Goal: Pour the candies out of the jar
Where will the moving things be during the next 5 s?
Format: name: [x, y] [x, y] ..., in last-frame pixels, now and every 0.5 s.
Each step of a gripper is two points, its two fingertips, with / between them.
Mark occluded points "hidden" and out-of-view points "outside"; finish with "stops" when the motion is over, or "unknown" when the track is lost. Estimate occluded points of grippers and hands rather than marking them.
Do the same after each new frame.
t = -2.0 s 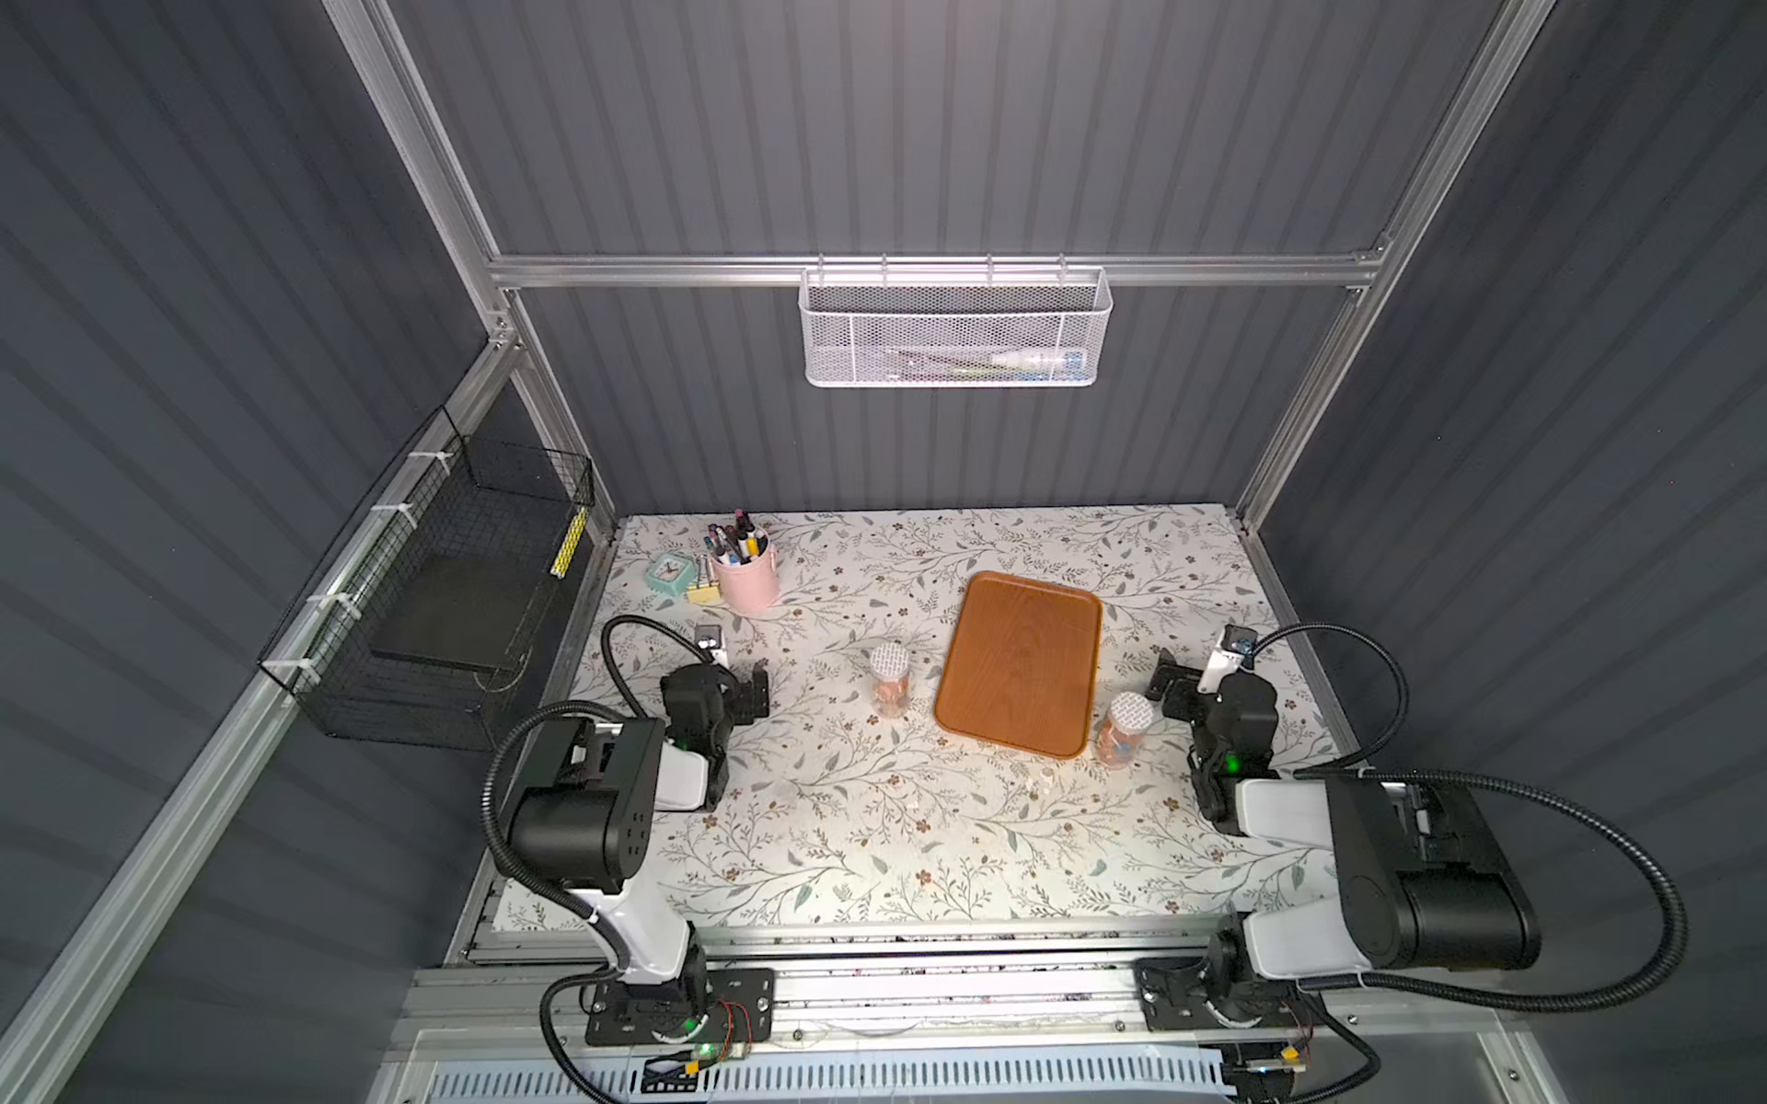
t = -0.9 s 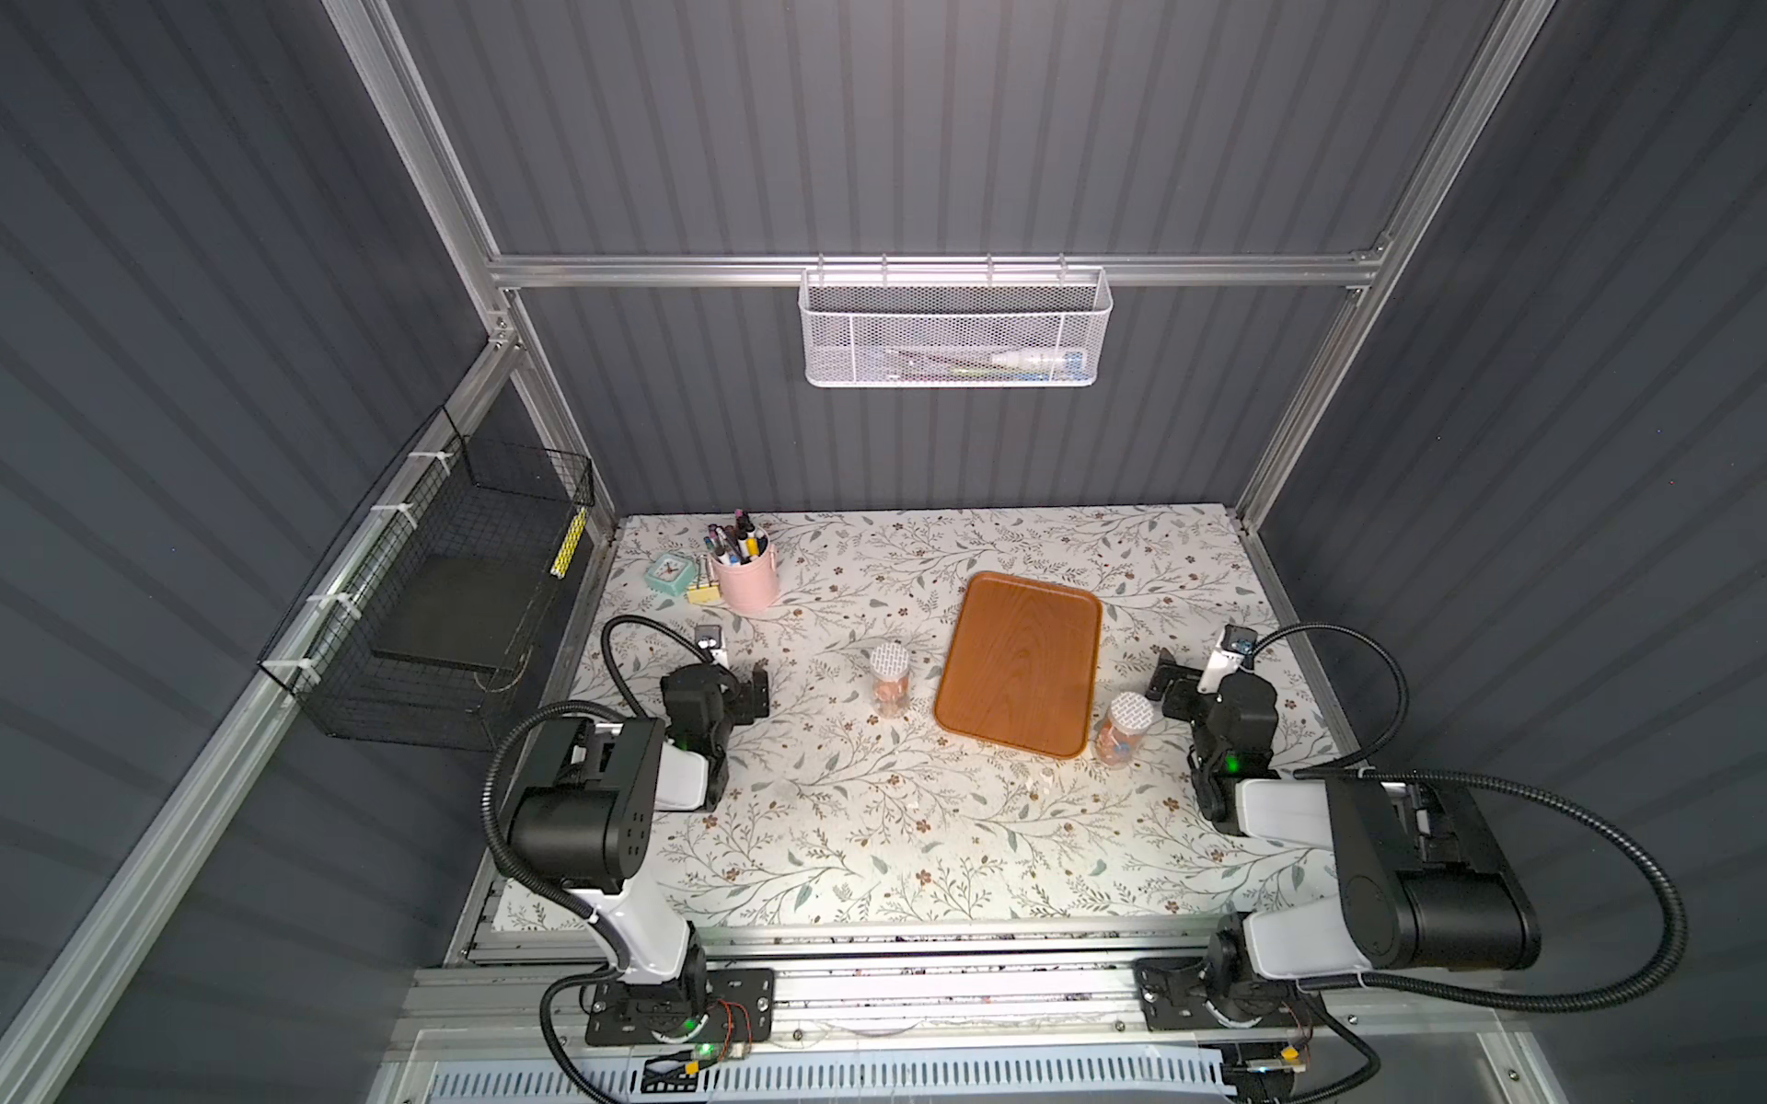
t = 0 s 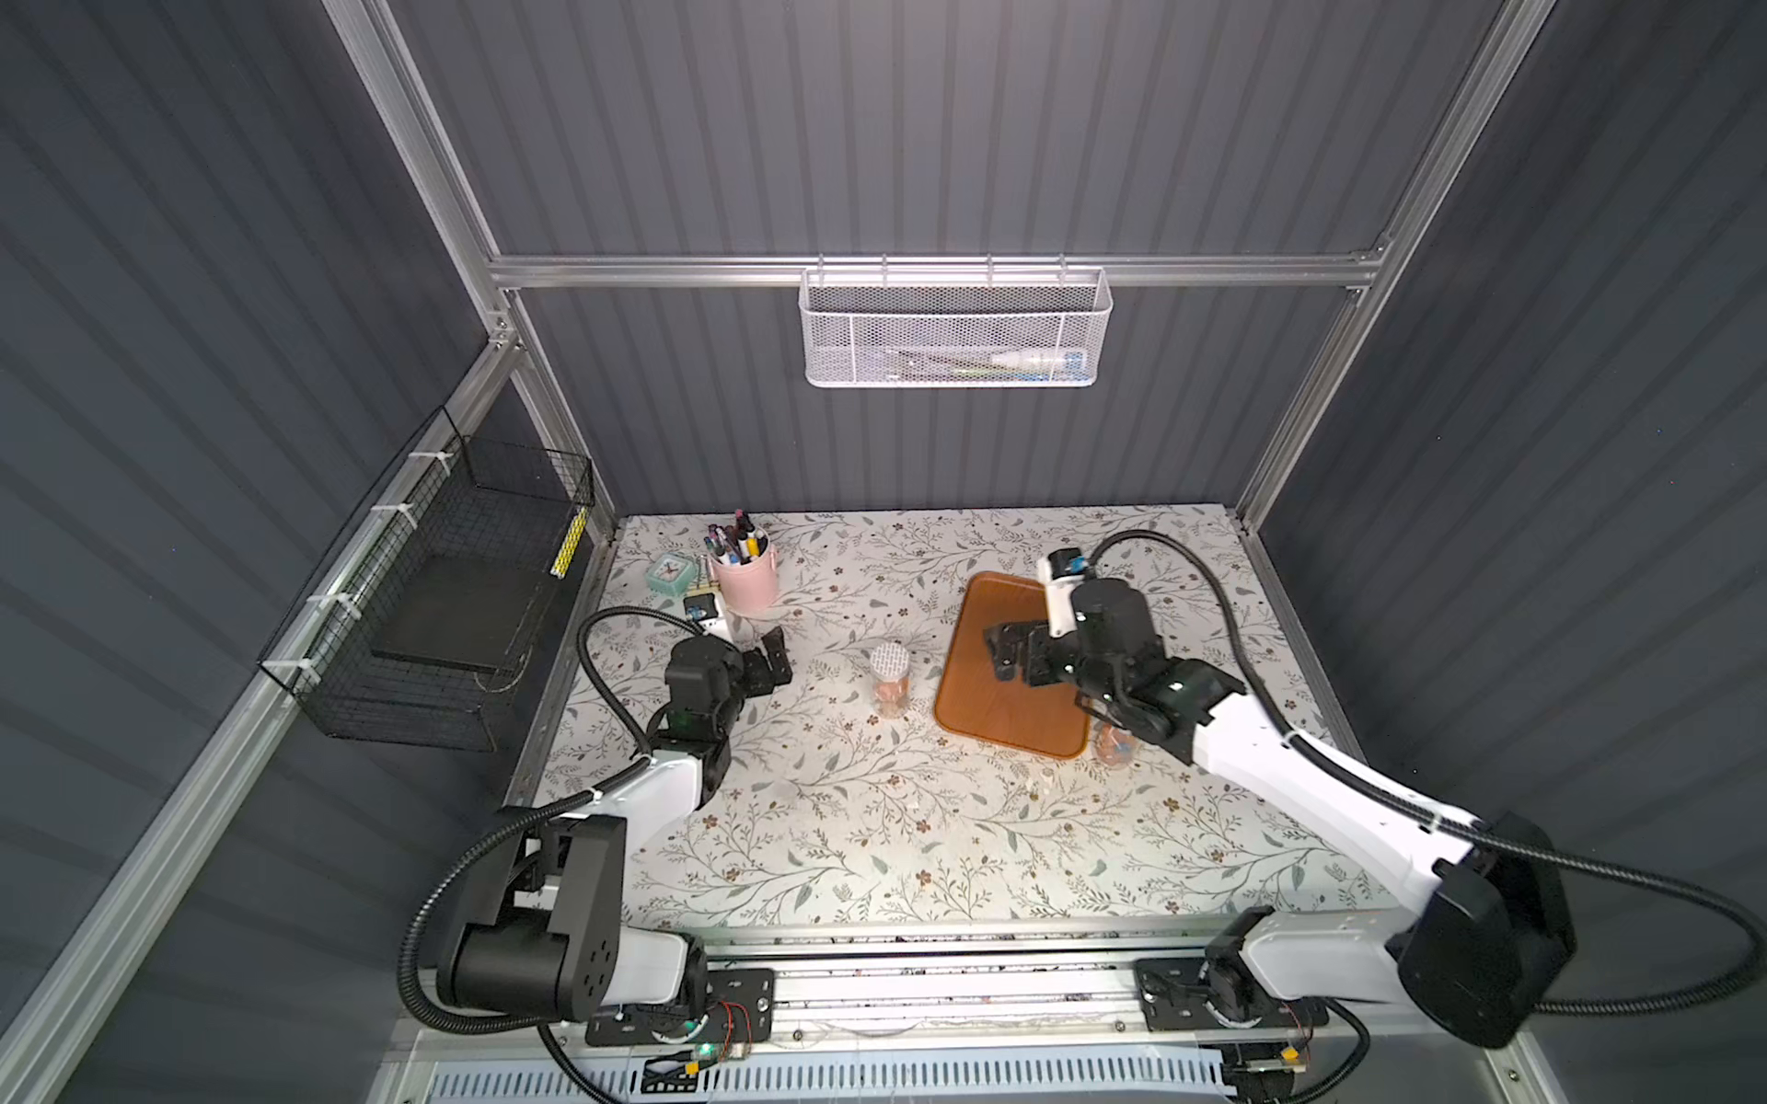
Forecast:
clear candy jar with white lid: [889, 673] [889, 673] [889, 673] [894, 669] [914, 649] [939, 627] [936, 640] [936, 639] [936, 638] [943, 629] [953, 627]
robot's left gripper: [716, 643]/[778, 632] [736, 675]/[792, 660] [743, 678]/[798, 664] [754, 675]/[808, 663] [823, 654]/[874, 665] [915, 616]/[955, 653] [926, 629]/[958, 661] [941, 643]/[958, 661] stops
robot's right gripper: [989, 631]/[1051, 623] [859, 672]/[920, 654] [861, 676]/[910, 662] [865, 668]/[899, 659] [902, 616]/[934, 610] [930, 616]/[956, 611] [929, 623]/[953, 619] [931, 621]/[955, 618] [924, 618]/[968, 616] [941, 607]/[983, 619] [937, 593]/[973, 606]

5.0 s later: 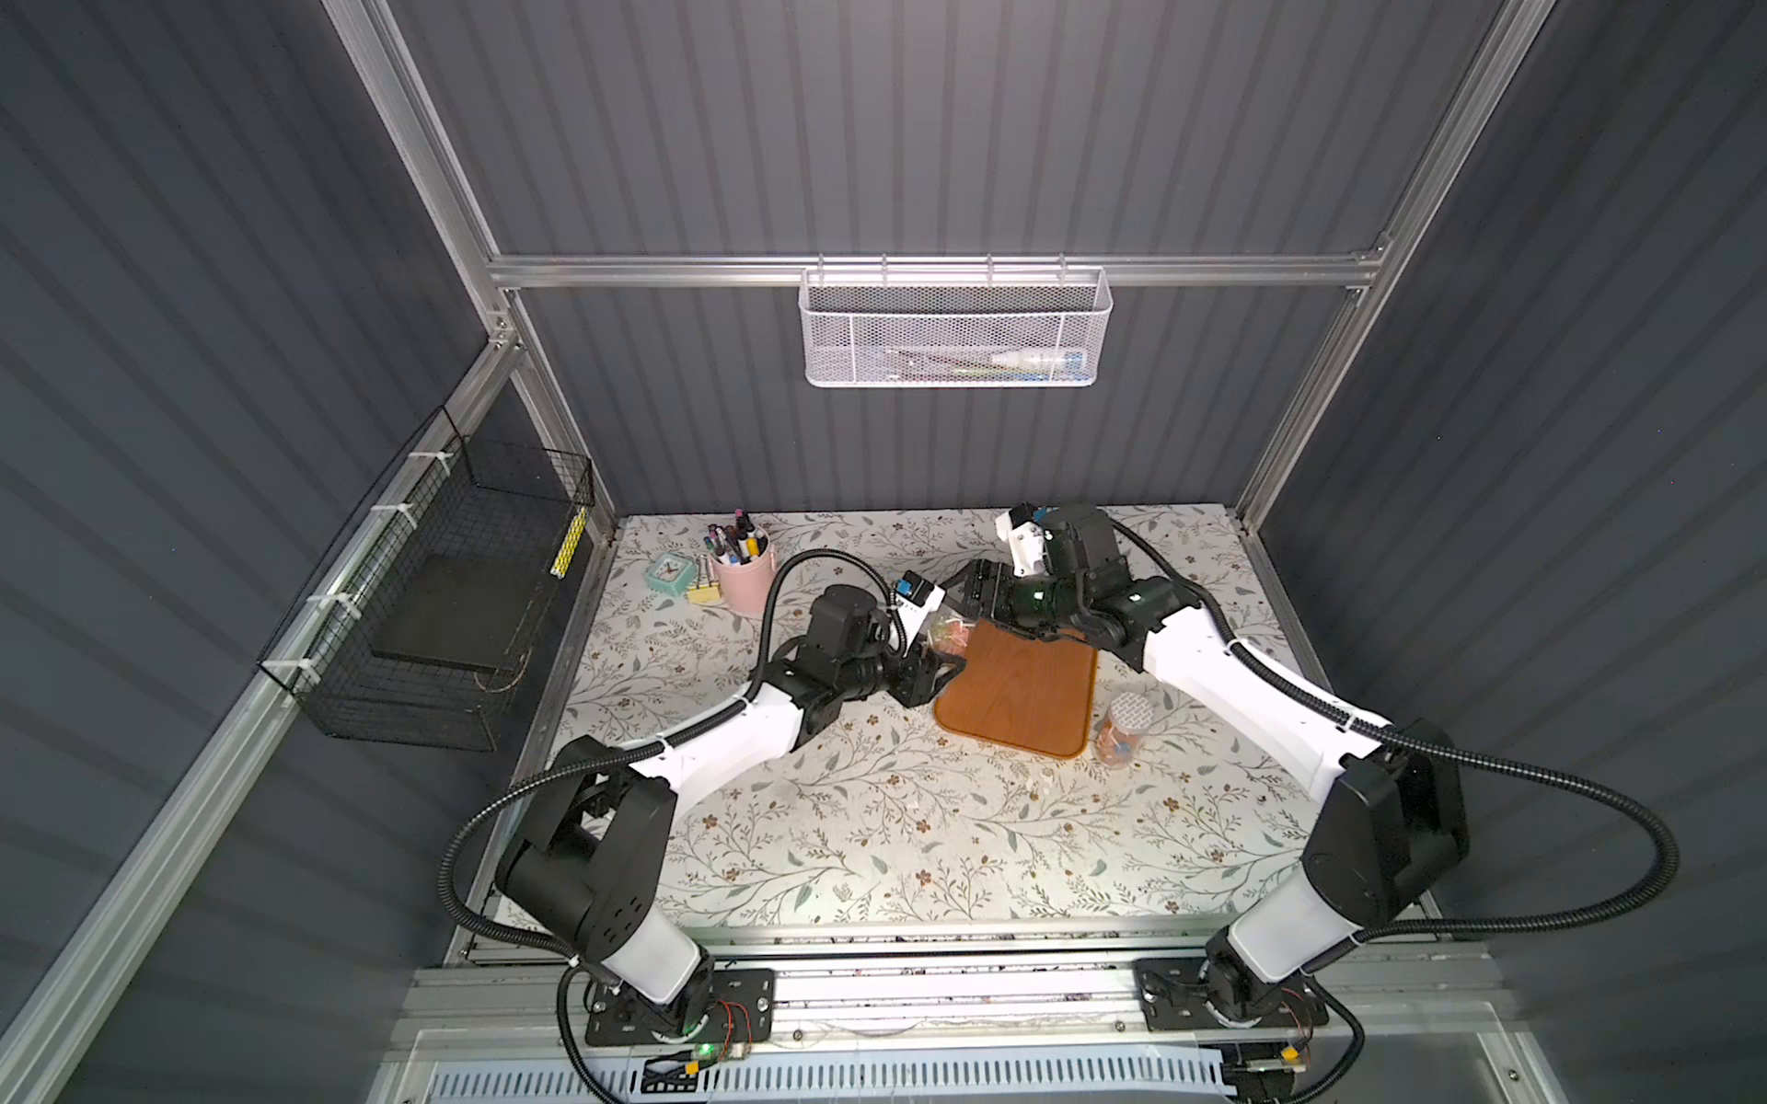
robot's left gripper: [939, 645]/[963, 662] [940, 645]/[964, 662] [955, 647]/[976, 666] [972, 638]/[989, 659] [966, 636]/[988, 656] [955, 633]/[980, 652] [966, 641]/[987, 661] [978, 644]/[995, 664] stops
robot's right gripper: [937, 593]/[973, 606] [936, 601]/[969, 609] [947, 602]/[969, 605] [956, 595]/[972, 591] [953, 592]/[981, 595] [957, 600]/[986, 603] [966, 606]/[985, 605] [969, 603]/[981, 594] [964, 615]/[989, 599] stops

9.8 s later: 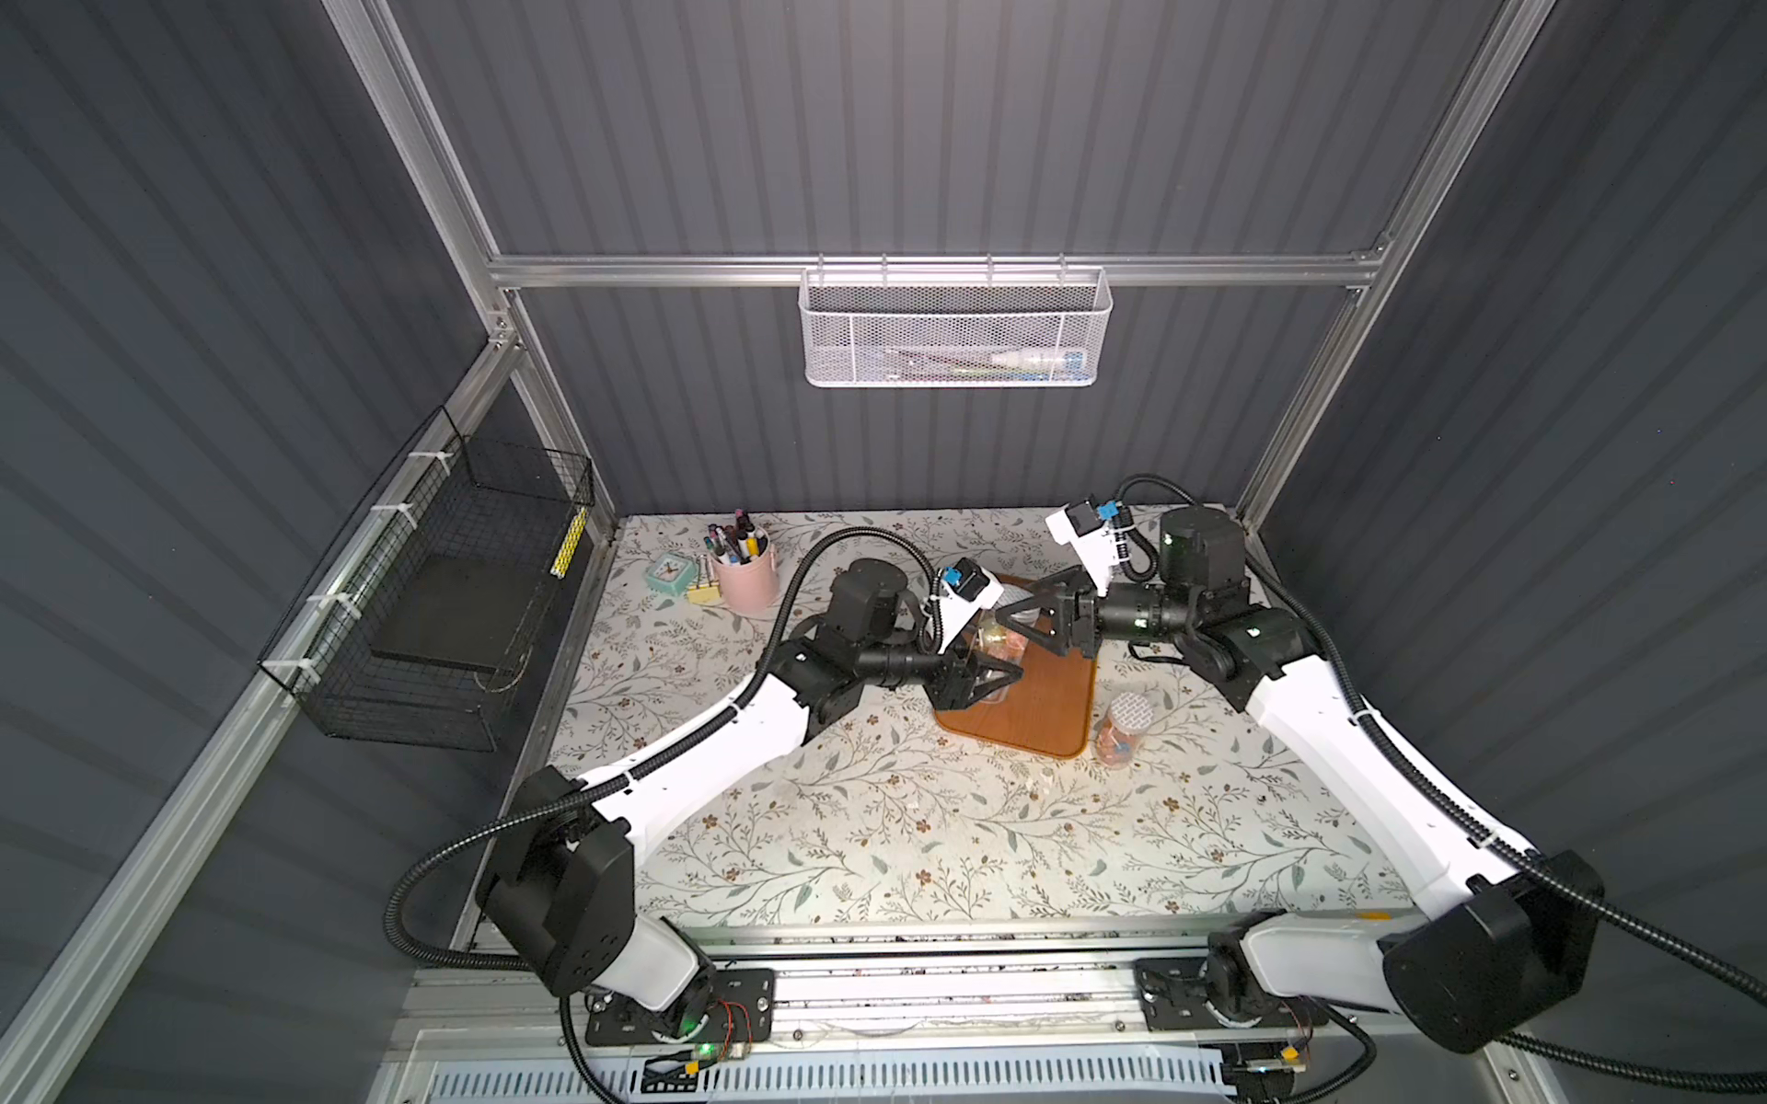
robot's right gripper: [996, 614]/[1009, 597] [983, 612]/[1005, 598] [983, 600]/[1014, 594] [990, 573]/[1018, 574] [986, 578]/[1019, 580] [985, 583]/[1020, 584] [987, 589]/[1020, 587] [986, 593]/[1024, 588] [986, 601]/[1023, 596] stops

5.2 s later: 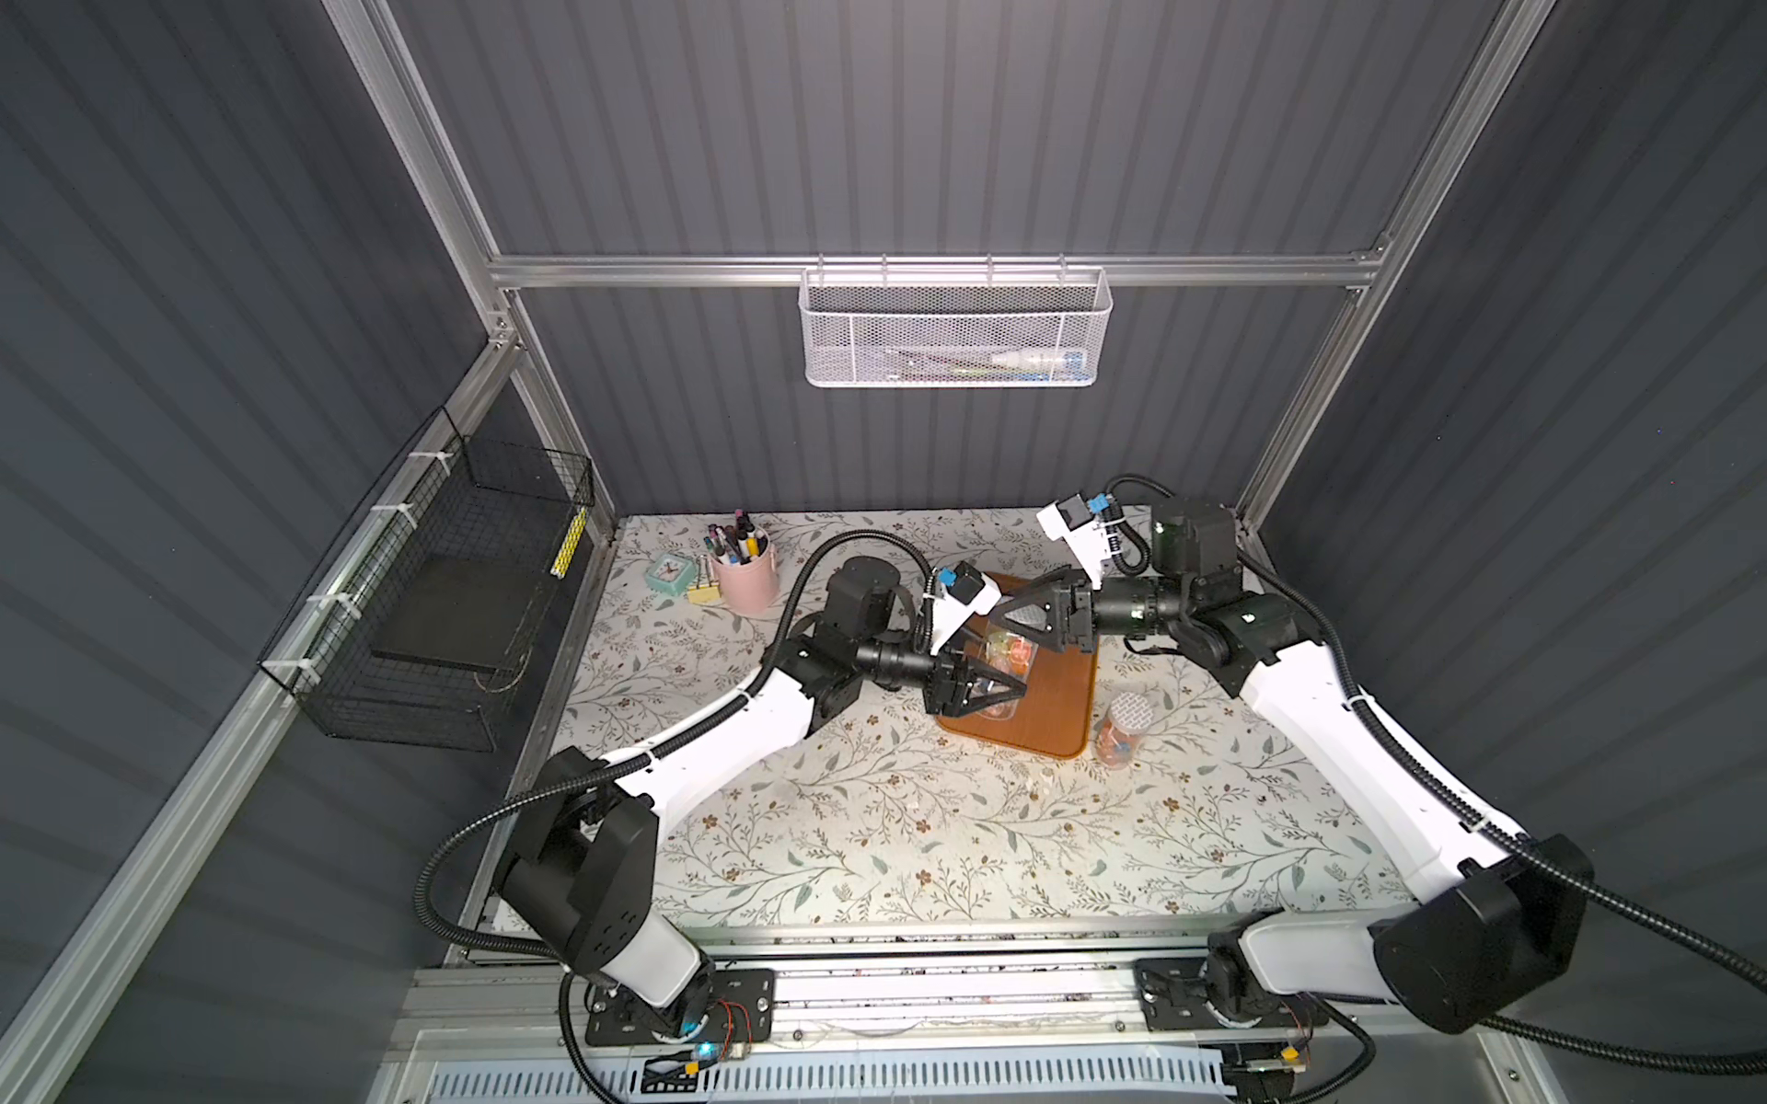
robot's right gripper: [990, 615]/[1000, 601] [989, 607]/[1014, 592] [988, 606]/[1021, 593] [979, 610]/[1011, 604] [979, 602]/[1006, 600] [993, 614]/[1005, 599] [999, 617]/[1005, 599] [999, 609]/[1021, 586] [1004, 604]/[1036, 591] [988, 611]/[1017, 600] [992, 611]/[1014, 602]

